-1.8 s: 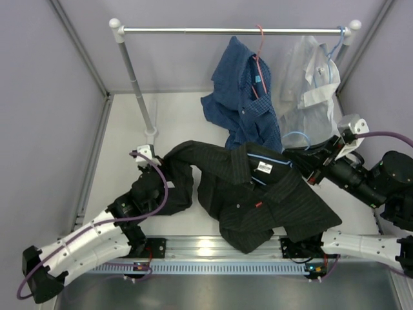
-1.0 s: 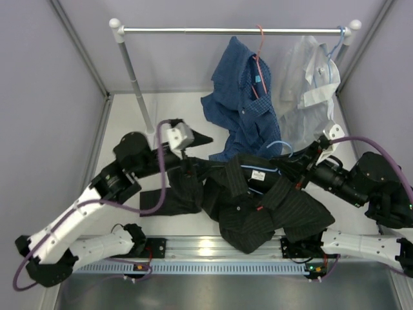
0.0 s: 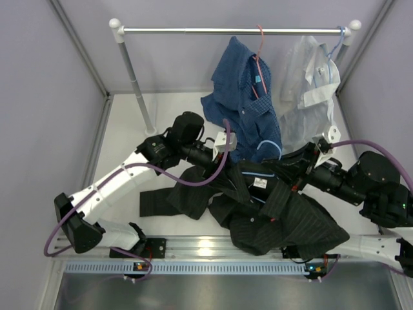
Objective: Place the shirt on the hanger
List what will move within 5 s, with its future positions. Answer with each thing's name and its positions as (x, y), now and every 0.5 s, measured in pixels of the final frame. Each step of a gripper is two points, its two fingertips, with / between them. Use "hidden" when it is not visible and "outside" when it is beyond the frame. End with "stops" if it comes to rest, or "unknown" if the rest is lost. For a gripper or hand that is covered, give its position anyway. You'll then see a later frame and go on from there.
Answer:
dark pinstriped shirt: (259, 209) (256, 212) (256, 214) (255, 213) (253, 214) (253, 213) (253, 212) (251, 212) (246, 213) stops
light blue hanger: (264, 176) (256, 182) (256, 183) (258, 182) (251, 182) (254, 181) (254, 181) (254, 183) (251, 189) stops
robot's left gripper: (239, 180)/(237, 189) (236, 172)/(232, 191) (233, 161)/(232, 189) (238, 179)/(237, 187) (240, 181)/(239, 186) (235, 183)/(233, 189) (239, 172)/(232, 198) (240, 184)/(239, 188) (238, 186)/(238, 187) (234, 188)/(233, 189) (233, 188)/(233, 189)
robot's right gripper: (262, 162)/(262, 162) (244, 169)/(244, 169) (253, 168)/(253, 168) (255, 170)/(255, 170) (238, 168)/(238, 168) (246, 165)/(246, 165) (245, 164)/(245, 164) (247, 165)/(247, 165) (251, 178)/(260, 157) (279, 213)/(280, 195) (263, 209)/(264, 200)

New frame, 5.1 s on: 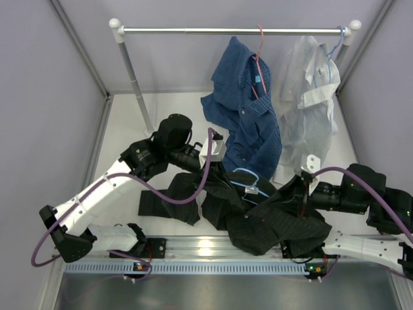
dark pinstriped shirt: (243, 212) (242, 212) (242, 211) (238, 202) (224, 178) (205, 155) (196, 142) stops
light blue hanger: (249, 190) (250, 188) (251, 186) (253, 168) (232, 122) (207, 81) (203, 67) (202, 69) (197, 69) stops
robot's left gripper: (233, 187)/(233, 188) (234, 185)/(233, 186) (234, 183)/(234, 184) (211, 136)/(223, 162) (118, 144)/(146, 143) (98, 161)/(125, 151) (94, 164)/(120, 153) (102, 161)/(128, 152) (107, 159)/(132, 151) stops
robot's right gripper: (267, 203)/(267, 198) (267, 209)/(269, 196) (267, 196)/(267, 196) (270, 184)/(270, 184) (241, 141)/(241, 141) (201, 95)/(201, 95) (202, 83)/(202, 83) (202, 83)/(202, 83) (198, 76)/(198, 76) (190, 85)/(190, 85) (187, 85)/(210, 85)

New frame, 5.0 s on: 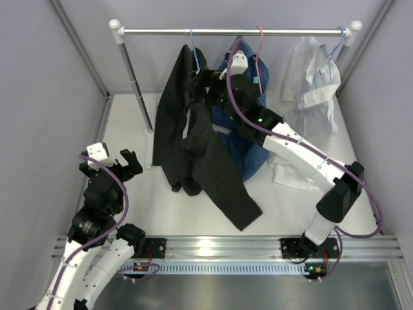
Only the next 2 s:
robot's left gripper: (107, 159)/(133, 151) (104, 160)/(128, 149) (116, 162)/(140, 157) (112, 168)/(137, 162) (113, 168)/(138, 163)
robot's right gripper: (187, 85)/(210, 85) (248, 101)/(275, 94) (290, 159)/(317, 154) (300, 162)/(328, 161) (302, 162)/(331, 162)

